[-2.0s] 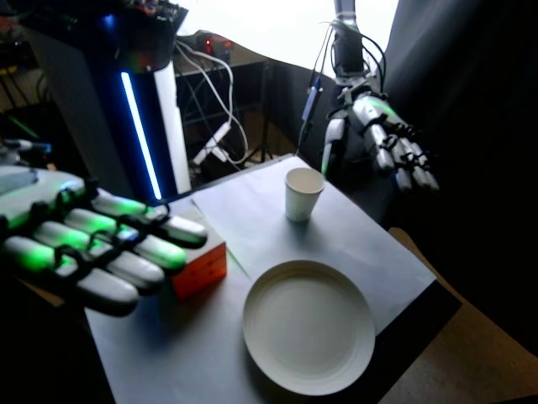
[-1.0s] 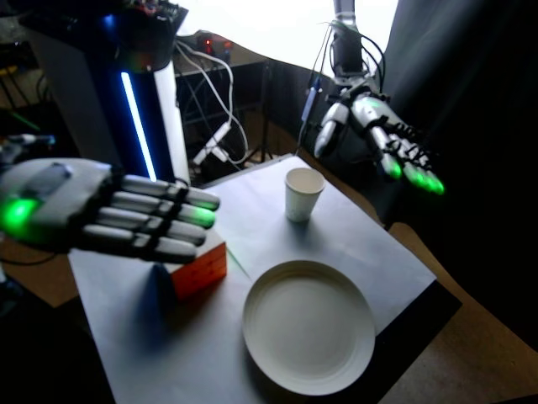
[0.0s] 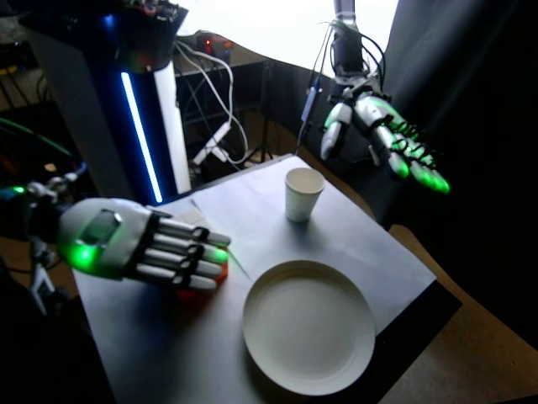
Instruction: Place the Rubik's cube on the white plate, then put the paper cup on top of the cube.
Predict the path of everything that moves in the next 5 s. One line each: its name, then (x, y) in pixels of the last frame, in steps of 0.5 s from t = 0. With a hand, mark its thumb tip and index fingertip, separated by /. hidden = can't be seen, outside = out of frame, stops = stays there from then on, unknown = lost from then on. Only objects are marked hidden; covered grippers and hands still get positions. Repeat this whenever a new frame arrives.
Rubik's cube: (187, 255) (187, 255) (200, 243) (238, 243) (289, 272) (306, 300) (318, 321) stops
left robot hand: (163, 231)/(230, 242) (166, 230)/(227, 247) (176, 217)/(238, 227) (214, 213)/(277, 217) (271, 238)/(339, 251) (284, 264)/(355, 287) (274, 253)/(363, 273) (225, 229)/(309, 230) (154, 217)/(233, 225) (137, 222)/(215, 231) (137, 222)/(216, 231)
right robot hand: (324, 158)/(404, 177) (325, 161)/(401, 177) (327, 162)/(403, 177) (329, 163)/(405, 177) (332, 164)/(409, 176) (333, 165)/(412, 175) (333, 165)/(410, 172) (328, 159)/(404, 160) (311, 146)/(377, 147) (290, 153)/(343, 167) (279, 169)/(321, 195)

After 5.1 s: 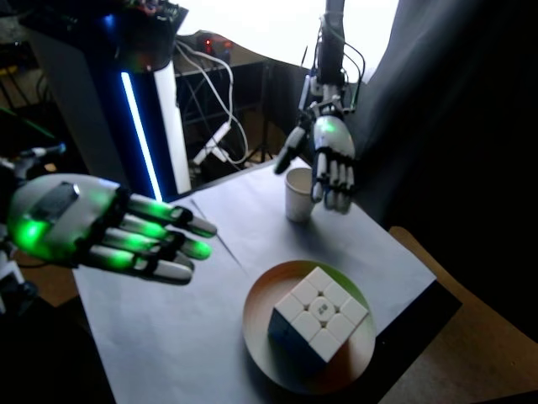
white paper cup: (303, 194) (309, 189) (315, 184) (319, 190) (325, 203) (332, 220) (335, 248) (339, 270) (345, 267) stops
left robot hand: (137, 222)/(216, 231) (139, 223)/(217, 232) (141, 224)/(219, 233) (142, 224)/(220, 233) (142, 226)/(220, 235) (144, 226)/(222, 235) (144, 227)/(222, 236) (144, 227)/(222, 237) (144, 229)/(221, 238) (137, 220)/(215, 226) (121, 195)/(202, 191)
right robot hand: (277, 172)/(317, 201) (287, 170)/(321, 193) (297, 167)/(325, 185) (301, 174)/(325, 189) (305, 184)/(328, 198) (310, 197)/(335, 216) (313, 224)/(344, 255) (315, 244)/(353, 288) (308, 241)/(367, 302) (305, 205)/(370, 242) (309, 139)/(378, 124)

